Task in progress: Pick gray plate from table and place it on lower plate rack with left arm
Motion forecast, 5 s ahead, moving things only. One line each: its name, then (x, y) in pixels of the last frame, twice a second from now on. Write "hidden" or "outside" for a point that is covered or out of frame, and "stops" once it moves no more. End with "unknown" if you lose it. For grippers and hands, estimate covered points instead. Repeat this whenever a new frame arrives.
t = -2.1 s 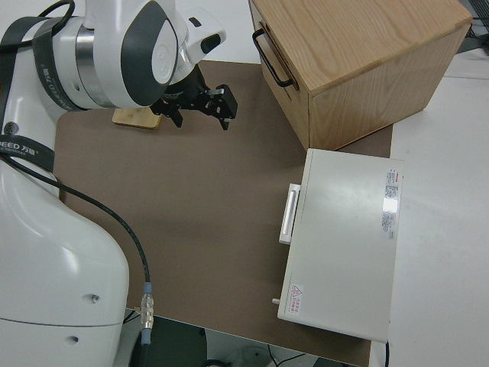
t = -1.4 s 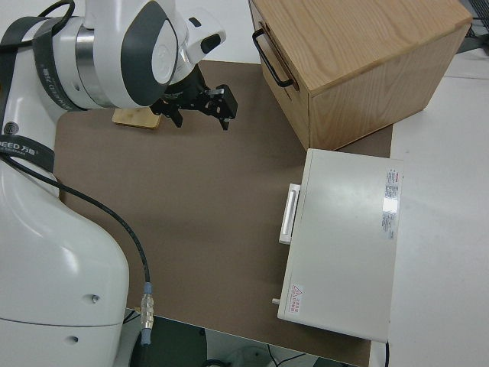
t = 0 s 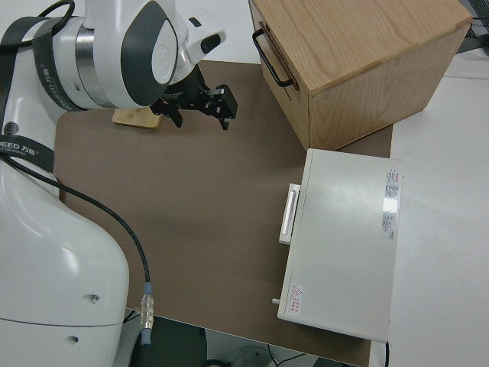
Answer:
gray plate: (31, 193) (31, 193) (31, 193) (32, 192) (37, 186) (38, 185) (38, 185) hidden hidden hidden hidden

